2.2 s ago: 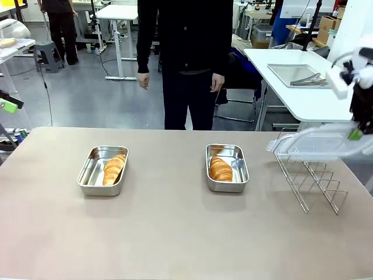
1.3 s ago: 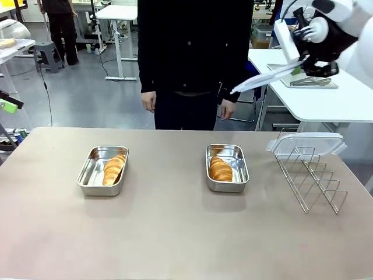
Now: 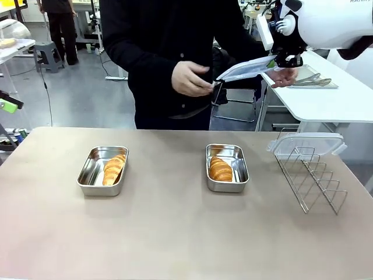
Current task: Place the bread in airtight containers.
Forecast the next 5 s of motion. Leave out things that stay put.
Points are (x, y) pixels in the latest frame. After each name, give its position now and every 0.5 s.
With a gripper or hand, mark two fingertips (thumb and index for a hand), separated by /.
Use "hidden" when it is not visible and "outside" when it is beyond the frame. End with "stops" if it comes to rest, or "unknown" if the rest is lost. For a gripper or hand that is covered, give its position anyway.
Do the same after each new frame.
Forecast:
clear plastic lid: (248, 68) (248, 68) (246, 68) (220, 77) (166, 107) (110, 146) (106, 157) (103, 164) stops
hand on the left: (209, 69)/(213, 87) (224, 69)/(228, 79) (229, 68)/(233, 74) (207, 74)/(207, 85) (155, 104)/(147, 116) (97, 140)/(81, 146) (93, 151)/(78, 156) (90, 157)/(75, 163) stops
hand on the right: (270, 71)/(272, 86) (268, 61)/(267, 76) (267, 55)/(264, 71) (248, 65)/(237, 83) (185, 105)/(189, 117) (131, 142)/(139, 153) (126, 153)/(136, 161) (123, 159)/(134, 165) (121, 158)/(133, 164) (121, 160)/(132, 168) (122, 160)/(133, 168)
robot's right gripper: (267, 62)/(268, 66) (267, 62)/(268, 66) (266, 48)/(274, 75) (285, 9)/(282, 36) (367, 19)/(351, 40) outside outside outside outside (348, 97)/(345, 113) (345, 116)/(353, 136)

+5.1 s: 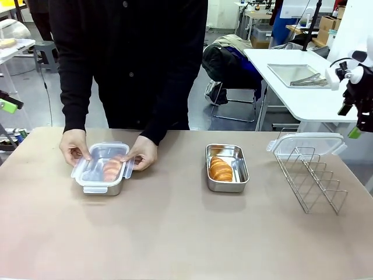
clear plastic lid: (307, 145) (307, 145) (307, 145) (307, 145) (307, 145) (309, 128) (312, 106) (315, 85) (278, 76) (255, 80) (255, 81)
hand on the left: (89, 159)/(76, 166) (90, 160)/(72, 167) (91, 158)/(80, 165) (98, 148)/(85, 156) (101, 146)/(96, 148) (106, 141)/(103, 142) (112, 136)/(108, 138) (118, 131)/(114, 134) (130, 127)/(126, 132) (173, 119)/(174, 125) (218, 83)/(223, 102)
hand on the right: (122, 160)/(133, 168) (123, 161)/(135, 170) (120, 163)/(123, 172) (105, 173)/(107, 182) (94, 185)/(99, 192) (120, 169)/(124, 174) (155, 144)/(157, 150) (191, 120)/(191, 125) (209, 118)/(208, 122) (229, 116)/(227, 120) (259, 78)/(262, 94)
robot's right gripper: (343, 116)/(352, 136) (328, 124)/(336, 146) (314, 137)/(317, 146) (312, 136)/(317, 148) (313, 141)/(314, 144) (313, 141)/(314, 144) (316, 133)/(317, 136) (333, 79)/(335, 83) (293, 63)/(296, 67) (268, 75)/(270, 79) (267, 75)/(269, 80)

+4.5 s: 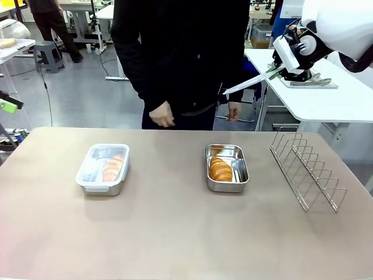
clear plastic lid: (255, 80) (255, 81) (255, 81) (255, 80) (250, 81) (234, 113) (227, 141) (226, 161) stops
hand on the left: (173, 119)/(174, 125) (218, 83)/(223, 102) (241, 86)/(248, 91) (241, 86)/(249, 91) (231, 87)/(240, 96) (216, 110)/(213, 124) (210, 136)/(200, 149) (210, 157)/(198, 167) (209, 157)/(197, 165) (208, 159)/(203, 167) (208, 159)/(203, 170)
hand on the right: (229, 116)/(227, 120) (259, 78)/(262, 94) (268, 68)/(270, 80) (267, 68)/(270, 80) (262, 72)/(265, 83) (250, 105)/(257, 116) (245, 136)/(255, 145) (244, 158)/(256, 166) (242, 157)/(253, 164) (242, 158)/(248, 164) (242, 159)/(248, 164)
robot's right gripper: (268, 75)/(270, 79) (267, 75)/(269, 80) (267, 75)/(269, 79) (268, 76)/(270, 80) (268, 54)/(280, 82) (323, 18)/(316, 49) outside outside stops

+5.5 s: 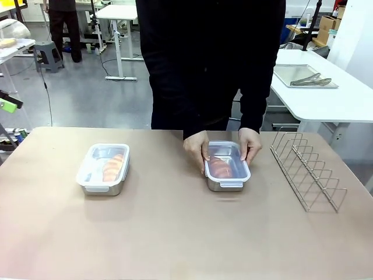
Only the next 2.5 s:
hand on the left: (208, 159)/(203, 172) (223, 175)/(218, 182) (221, 163)/(218, 169) (173, 120)/(173, 125) (153, 120)/(150, 126) (144, 125)/(142, 129)
hand on the right: (242, 159)/(248, 164) (234, 151)/(240, 155) (231, 125)/(240, 135) (224, 115)/(224, 121) (219, 123)/(219, 127) (219, 131)/(221, 135)

